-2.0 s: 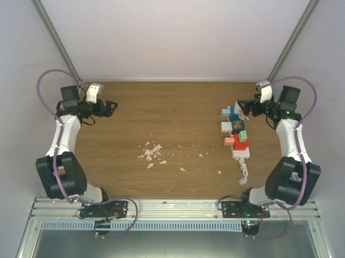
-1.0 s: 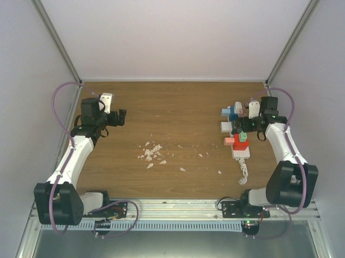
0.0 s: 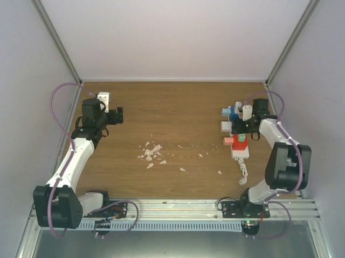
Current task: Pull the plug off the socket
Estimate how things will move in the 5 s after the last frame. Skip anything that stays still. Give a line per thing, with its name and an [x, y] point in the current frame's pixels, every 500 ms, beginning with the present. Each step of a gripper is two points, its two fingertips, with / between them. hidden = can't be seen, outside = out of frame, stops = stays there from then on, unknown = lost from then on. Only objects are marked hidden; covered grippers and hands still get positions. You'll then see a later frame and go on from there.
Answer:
white power strip with cube sockets: [237, 132] [228, 132] [210, 134] [194, 141] [194, 141] [194, 141] [194, 141] [191, 141] [173, 141] [168, 141] [168, 141]
green plug: [241, 137] [236, 136] [224, 137] [212, 140] [212, 140] [212, 140] [212, 140] [209, 140] [191, 136] [185, 137] [185, 137]
white charger with pink cable: [238, 108] [224, 108] [199, 113] [178, 127] [178, 127] [178, 127] [178, 127] [175, 127] [155, 129] [149, 131] [149, 131]
light blue plug: [226, 112] [213, 115] [189, 123] [171, 139] [171, 139] [171, 139] [171, 139] [169, 140] [151, 144] [146, 145] [146, 145]
white square adapter: [226, 126] [217, 130] [200, 136] [188, 148] [188, 148] [188, 148] [188, 148] [185, 148] [169, 149] [164, 150] [164, 150]
pink plug: [228, 141] [223, 143] [212, 148] [204, 154] [204, 154] [204, 154] [204, 154] [202, 154] [187, 152] [182, 152] [182, 152]
robot's left gripper: [102, 108]/[122, 108] [107, 107]/[127, 110] [113, 107]/[131, 114] [134, 119]/[145, 133] [152, 120]/[156, 137] [182, 116]/[179, 136] [201, 121]/[196, 139] [186, 119]/[183, 138] [174, 123]/[171, 141] [180, 128]/[177, 143] [186, 131]/[184, 142]
robot's right gripper: [232, 128]/[245, 127] [220, 129]/[230, 123] [204, 133]/[210, 125] [193, 142]/[194, 132] [191, 136]/[193, 123] [217, 139]/[224, 122] [217, 153]/[222, 137] [210, 151]/[212, 140] [193, 147]/[194, 136] [187, 148]/[187, 137] [187, 148]/[187, 137]

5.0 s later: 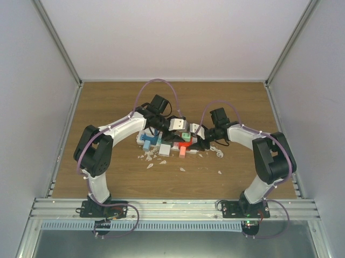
green plug: [185, 137] [186, 137] [185, 137] [180, 125] [144, 100] [119, 97] [118, 108] [122, 114] [122, 114] hidden [122, 114]
robot's left gripper: [186, 131]/[184, 142] [186, 133]/[185, 138] [185, 132]/[184, 137] [182, 124]/[182, 129] [139, 95]/[141, 100] [107, 96]/[110, 99] [117, 107]/[120, 111] [120, 111]/[127, 122] [134, 111]/[135, 124] [145, 120]/[144, 133] [151, 121]/[150, 133]
robot's right gripper: [187, 148]/[187, 137] [188, 148]/[187, 137] [187, 148]/[187, 137] [187, 148]/[187, 136] [189, 150]/[189, 134] [184, 135]/[186, 118] [177, 133]/[180, 115] [174, 136]/[177, 118] [167, 140]/[170, 121] [157, 141]/[159, 122] [167, 136]/[168, 122]

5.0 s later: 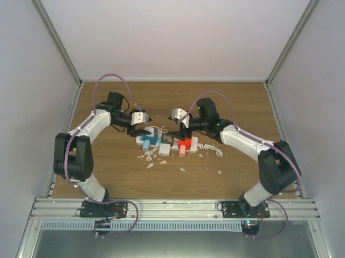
white charger with pink cable: [149, 131] [149, 131] [149, 131] [149, 131] [149, 131] [149, 130] [141, 121] [119, 117] [107, 125] hidden hidden
robot's left gripper: [151, 121]/[150, 133] [151, 121]/[151, 132] [150, 124]/[150, 133] [150, 127]/[150, 133] [150, 128]/[150, 133] [151, 126]/[150, 132] [143, 116]/[143, 122] [115, 115]/[118, 120] [105, 120]/[108, 124] [103, 112]/[106, 116] [103, 105]/[112, 117]
robot's right gripper: [166, 135]/[169, 119] [157, 150]/[157, 138] [156, 140]/[158, 129] [155, 142]/[158, 129] [153, 141]/[156, 130] [154, 141]/[156, 130] [154, 140]/[157, 129] [154, 140]/[157, 126] [151, 135]/[154, 119] [149, 135]/[153, 119] [148, 137]/[152, 121]

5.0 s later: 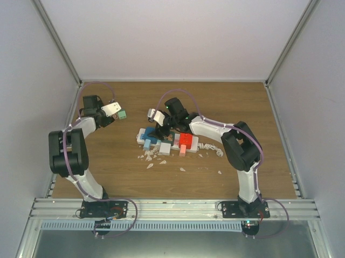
white power strip with cube sockets: [168, 140] [168, 140] [168, 140] [172, 134] [176, 130] [177, 130] [177, 129] [181, 127] stops
light blue plug: [147, 145] [147, 145] [147, 145] [150, 136] [154, 129] [154, 128] [154, 128] [148, 137] [133, 132] [134, 134] hidden
white square adapter: [165, 149] [165, 149] [165, 149] [167, 143] [168, 138] [169, 137] [169, 137] [171, 132] stops
pink plug: [183, 150] [183, 150] [183, 150] [183, 147] [184, 143] [184, 143] [184, 142] stops
robot's left gripper: [103, 105]/[112, 117] [112, 108]/[123, 123] [122, 117]/[133, 133] [135, 127]/[146, 141] [145, 128]/[155, 136] [153, 126]/[157, 130] [151, 128]/[155, 131] [146, 138]/[149, 141] [129, 131]/[132, 134] [124, 125]/[135, 134] [137, 123]/[148, 136]
robot's right gripper: [148, 136]/[152, 120] [148, 138]/[151, 122] [150, 140]/[152, 126] [153, 133]/[157, 123] [158, 125]/[164, 116] [159, 123]/[165, 115] [159, 124]/[164, 115] [163, 118]/[171, 110] [163, 120]/[171, 110] [165, 120]/[174, 106] [174, 130]/[183, 117]

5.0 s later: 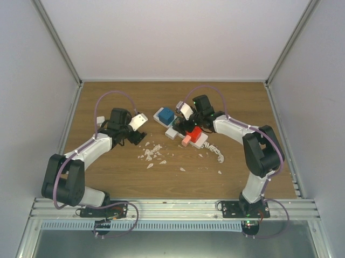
white power strip with cube sockets: [181, 126] [181, 126] [181, 126] [181, 126] [178, 127] [177, 128] [185, 120] stops
white square adapter: [171, 133] [171, 133] [172, 133] [172, 132] [169, 133] [167, 134] [147, 136] [111, 144] [105, 147] stops
pink plug: [186, 140] [186, 140] [186, 140] [185, 140] [183, 141] [183, 142] [187, 134] stops
robot's left gripper: [135, 123]/[146, 135] [153, 131]/[162, 144] [164, 133]/[174, 145] [168, 130]/[175, 137] [165, 131]/[171, 138] [163, 134]/[169, 141] [145, 137]/[151, 144] [106, 143]/[113, 149] [99, 147]/[106, 153] [103, 139]/[114, 150] [140, 132]/[150, 146]
robot's right gripper: [173, 128]/[183, 115] [177, 129]/[186, 117] [177, 128]/[183, 120] [177, 127]/[184, 119] [175, 128]/[182, 120] [174, 129]/[181, 121] [181, 121]/[189, 114] [179, 121]/[190, 111] [181, 121]/[194, 107] [195, 129]/[206, 117] [194, 133]/[205, 122]

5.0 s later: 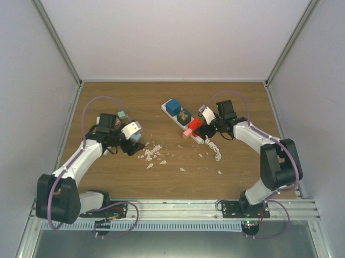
white power strip with cube sockets: [185, 120] [185, 120] [185, 120] [184, 120] [181, 121] [185, 118] [187, 117] [187, 117] [186, 119] [181, 125] [180, 128]
pink plug: [187, 133] [187, 133] [188, 133] [187, 133] [183, 139] [171, 137] hidden hidden hidden hidden [111, 113]
robot's left gripper: [135, 133]/[144, 146] [167, 136]/[176, 150] [180, 132]/[187, 142] [186, 132]/[188, 136] [180, 136]/[183, 139] [176, 149]/[179, 153] [143, 127]/[147, 130] [116, 106]/[120, 109] [109, 104]/[112, 107] [108, 106]/[115, 114] [116, 92]/[131, 104]
robot's right gripper: [194, 132]/[205, 121] [194, 132]/[203, 123] [194, 133]/[201, 125] [194, 132]/[201, 125] [190, 135]/[197, 127] [194, 130]/[203, 122] [194, 130]/[203, 122] [194, 130]/[202, 122] [194, 131]/[202, 123] [192, 137]/[198, 128] [190, 143]/[197, 131]

